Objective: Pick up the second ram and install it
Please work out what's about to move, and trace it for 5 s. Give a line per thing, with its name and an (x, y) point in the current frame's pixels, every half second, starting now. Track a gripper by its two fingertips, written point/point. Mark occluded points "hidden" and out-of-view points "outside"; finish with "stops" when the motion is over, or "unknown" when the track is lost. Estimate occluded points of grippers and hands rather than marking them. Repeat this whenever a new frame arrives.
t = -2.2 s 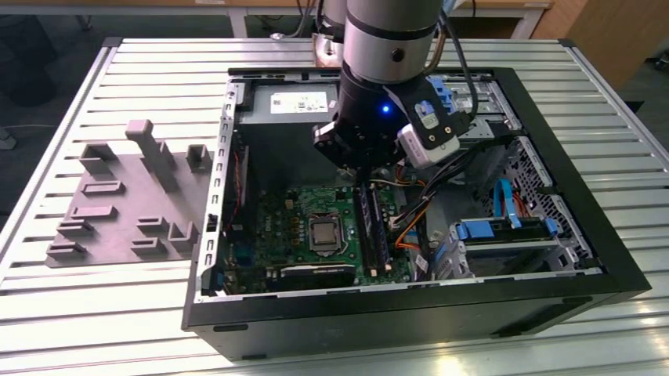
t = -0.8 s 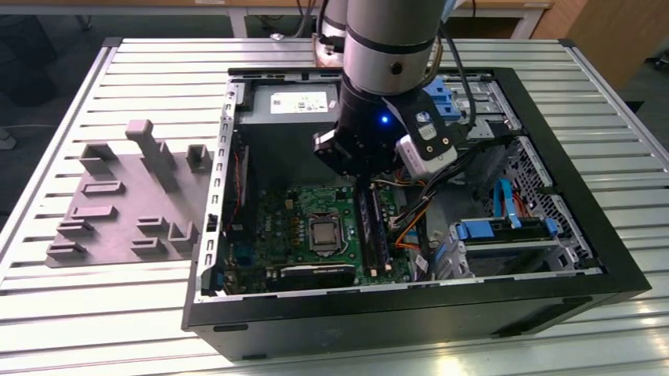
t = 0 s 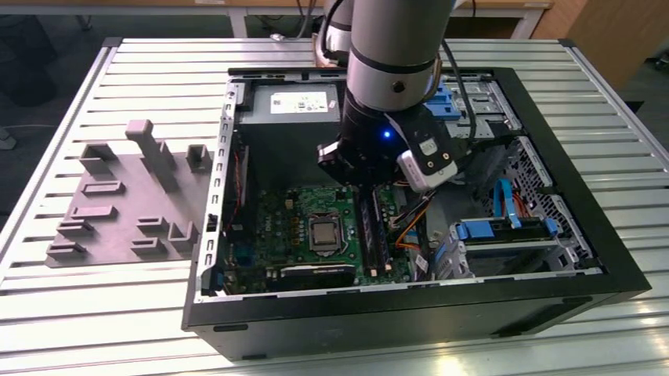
black RAM stick: (365, 209) (365, 210) (365, 210) (365, 211) (369, 215) (370, 219) (369, 223) (369, 225) stops
gripper: (367, 203)/(364, 204) (368, 205)/(365, 205) (368, 205)/(365, 205) (368, 205)/(365, 205) (372, 206)/(369, 206) (373, 211)/(370, 211) (373, 216)/(370, 216) stops

